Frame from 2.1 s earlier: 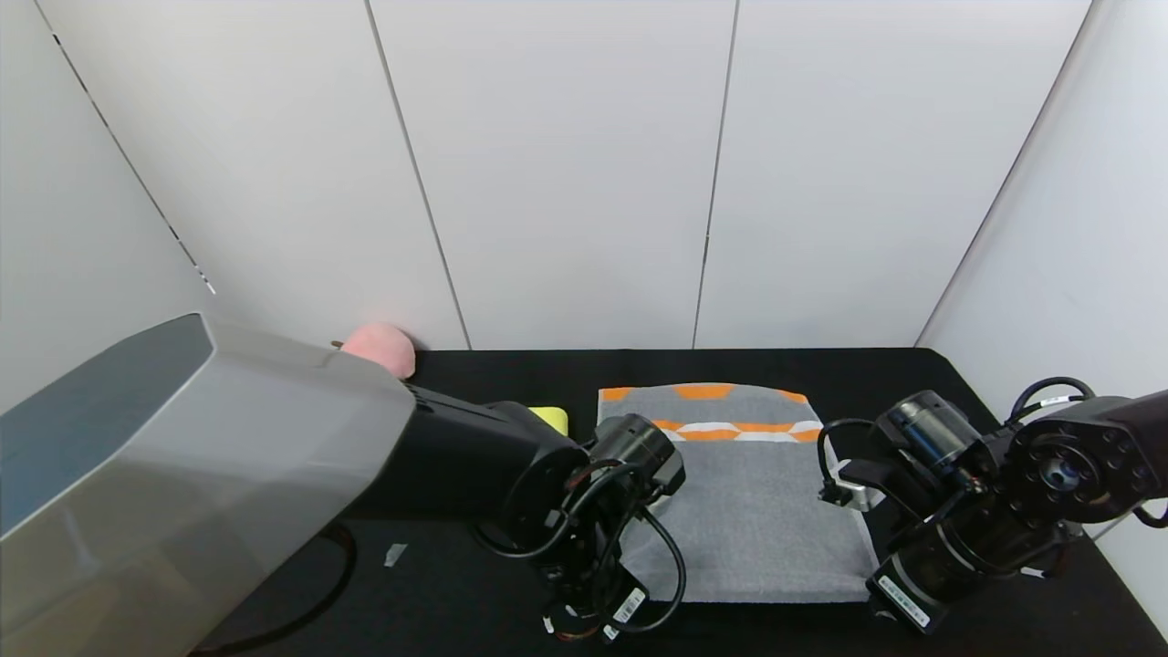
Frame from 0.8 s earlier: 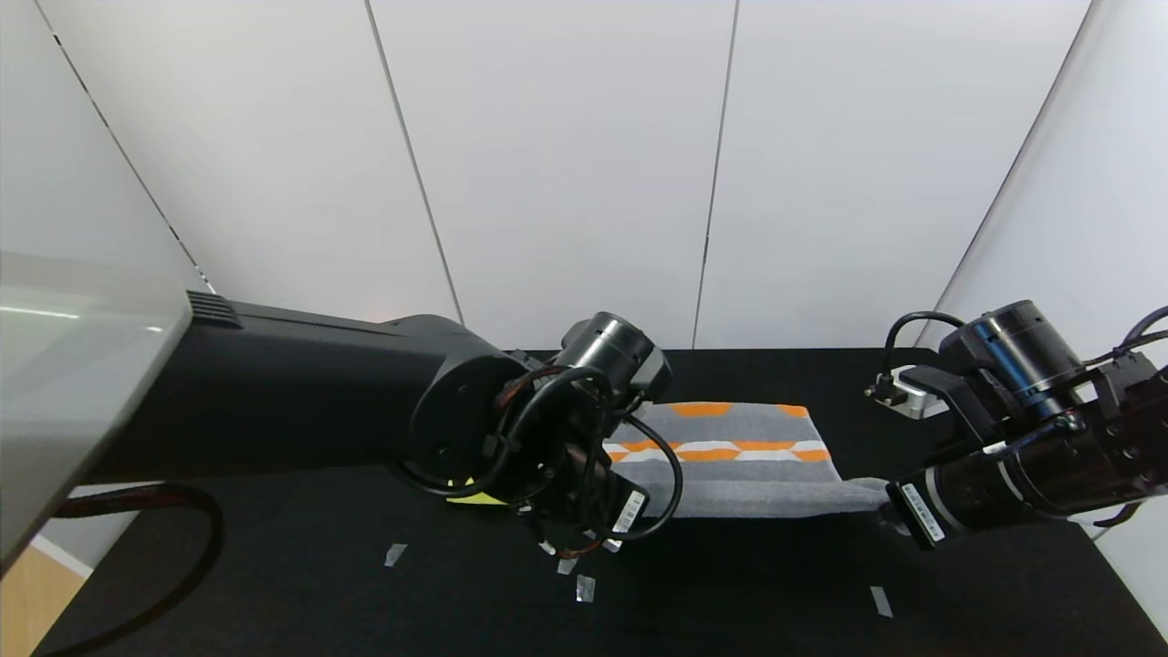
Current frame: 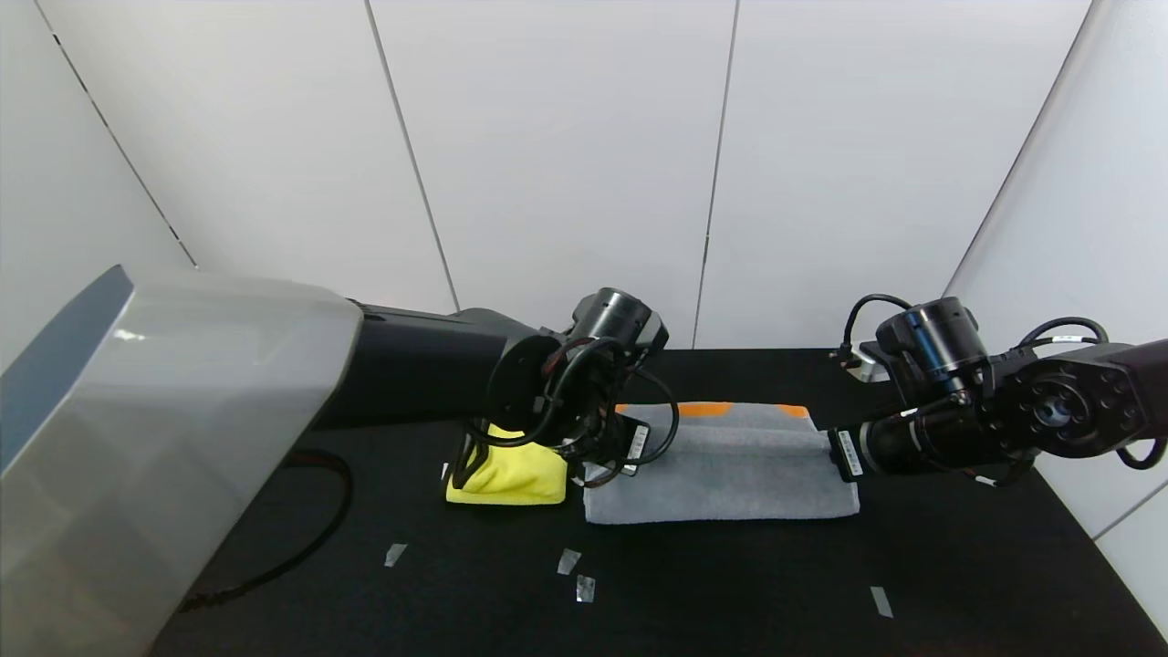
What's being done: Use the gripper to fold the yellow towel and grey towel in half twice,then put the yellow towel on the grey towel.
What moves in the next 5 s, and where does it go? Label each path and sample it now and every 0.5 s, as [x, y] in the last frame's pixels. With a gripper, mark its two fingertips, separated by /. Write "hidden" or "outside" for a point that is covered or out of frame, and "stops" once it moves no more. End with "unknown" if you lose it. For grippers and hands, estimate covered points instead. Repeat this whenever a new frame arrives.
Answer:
grey towel with orange stripes: [721, 465] [719, 462] [717, 458] [716, 457] [715, 456] [715, 456] [715, 456] [715, 456] [730, 457] [757, 459] [797, 459]
robot's left gripper: [597, 439]/[602, 440] [601, 423]/[606, 425] [596, 423]/[609, 426] [580, 414]/[628, 424] [571, 412]/[633, 425] [566, 413]/[635, 427] [564, 412]/[635, 426] [563, 411]/[634, 424] [562, 412]/[634, 425] [554, 413]/[627, 429] [518, 408]/[598, 430]
robot's right gripper: [844, 458]/[849, 458] [829, 440]/[834, 439] [811, 438]/[824, 438] [794, 435]/[840, 432] [796, 451]/[856, 451] [781, 444]/[844, 448] [775, 451]/[838, 457] [789, 455]/[822, 459] [802, 453]/[808, 454] [832, 447]/[838, 447] [889, 443]/[895, 443]

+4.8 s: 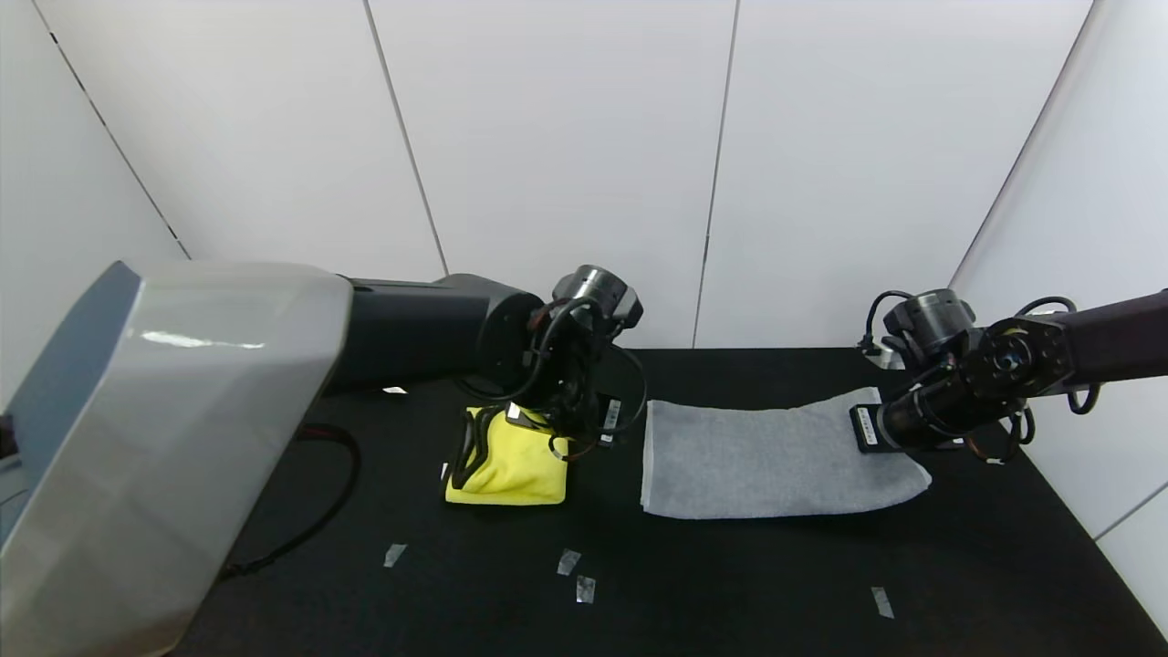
grey towel with orange stripes: [779, 460] [820, 458] [798, 462] [769, 464] [745, 466] stops
robot's left gripper: [535, 413]/[612, 433] [502, 398]/[585, 420] [493, 398]/[577, 421] [491, 409]/[576, 433] [490, 413]/[574, 437] [489, 417]/[573, 442] [490, 417]/[575, 441] [538, 424]/[623, 446] [588, 460]/[672, 461] [642, 482]/[719, 465] [648, 494]/[719, 468]
robot's right gripper: [866, 447]/[873, 447] [900, 432]/[907, 431] [834, 426]/[841, 425] [762, 433]/[768, 432] [729, 451]/[735, 450] [704, 451]/[741, 449] [688, 422]/[744, 428] [728, 422]/[792, 423] [770, 428]/[833, 442] [766, 445]/[830, 467] [761, 448]/[823, 476]

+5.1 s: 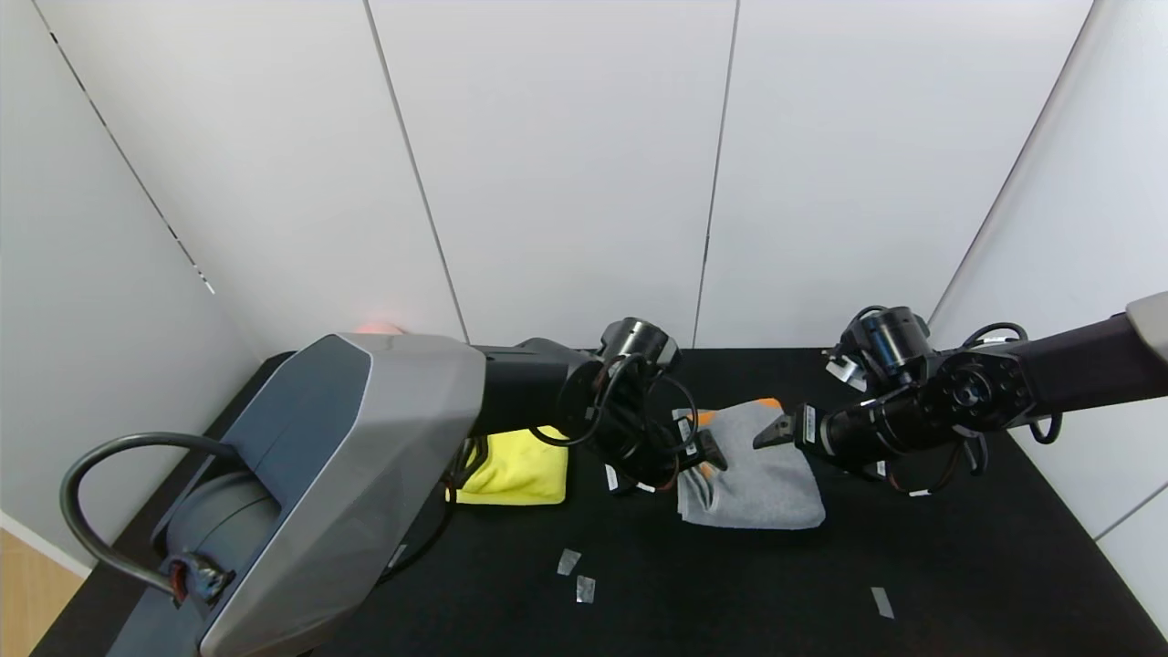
grey towel with orange stripes: [746, 469] [746, 469] [746, 469] [746, 469] [746, 469] [746, 469] [745, 467] [745, 463] [725, 442] [701, 417] [677, 392]
robot's left gripper: [649, 493]/[719, 466] [658, 495]/[724, 462] [666, 495]/[731, 462] [683, 493]/[725, 472] [701, 487]/[706, 485] [701, 487]/[705, 485] [700, 486]/[704, 484] [701, 480]/[705, 478] [701, 454]/[706, 452] [683, 418]/[688, 416] [631, 388]/[636, 387]
robot's right gripper: [761, 446]/[822, 475] [758, 447]/[819, 477] [761, 446]/[821, 476] [762, 443]/[822, 473] [757, 448]/[818, 478] [751, 453]/[812, 483] [766, 463]/[793, 476] [778, 466]/[783, 468] [778, 434]/[782, 436] [760, 400]/[764, 402] [713, 384]/[718, 385]

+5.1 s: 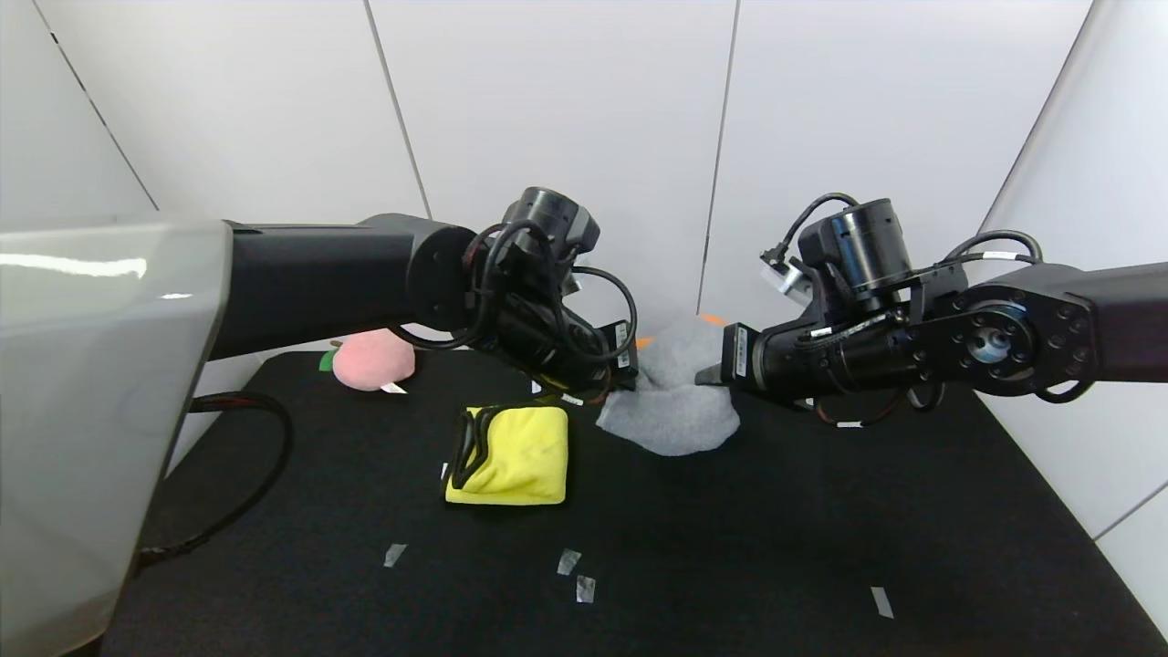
grey towel with orange stripes: [673, 389] [611, 380] [562, 383] [536, 406] [509, 429] [509, 449] stops
robot's left gripper: [625, 386]/[630, 385] [571, 365]/[576, 364] [508, 351]/[513, 350] [465, 365]/[470, 364] [448, 413]/[453, 413] [437, 435]/[452, 434] [418, 425]/[470, 421] [394, 400]/[463, 395] [357, 371]/[439, 372] [286, 386]/[381, 398] [181, 429]/[288, 457]
robot's right gripper: [706, 382]/[711, 384] [650, 375]/[654, 377] [601, 368]/[605, 369] [557, 389]/[562, 389] [550, 429]/[555, 429] [556, 450]/[571, 449] [544, 450]/[591, 446] [553, 437]/[616, 428] [610, 428]/[681, 405] [730, 425]/[810, 398] [882, 463]/[968, 429]

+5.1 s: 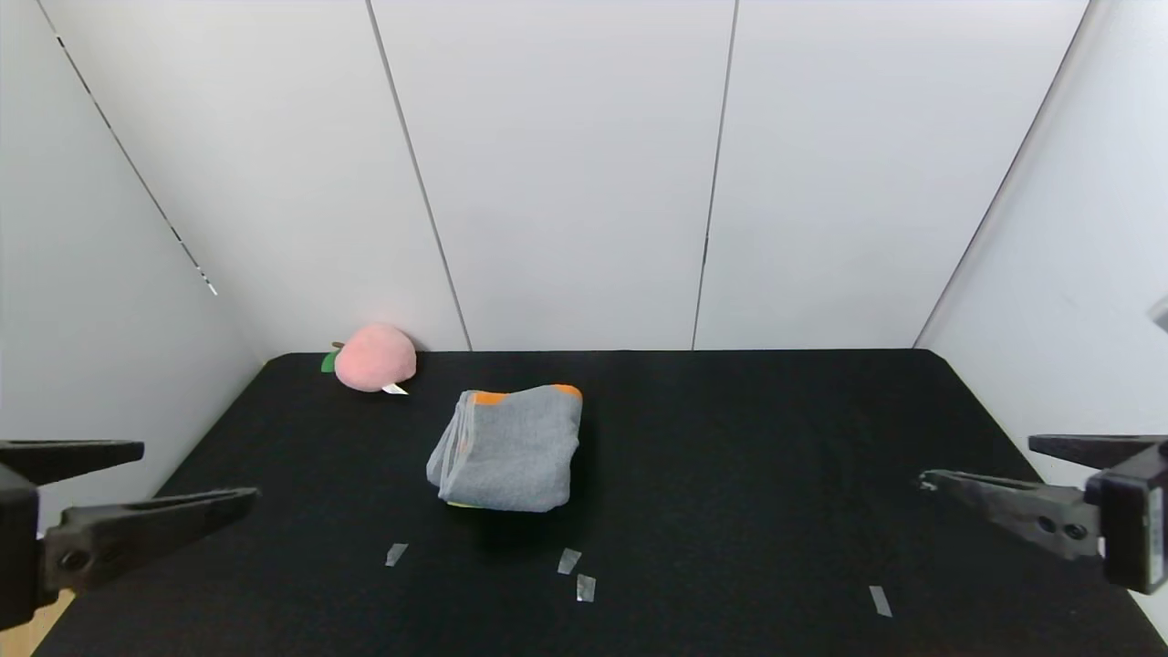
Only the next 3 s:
robot's left gripper: [143, 446]/[253, 483] outside/[77, 650] outside outside outside outside outside
robot's right gripper: [930, 476]/[1017, 441] [1125, 541]/outside outside outside outside outside outside

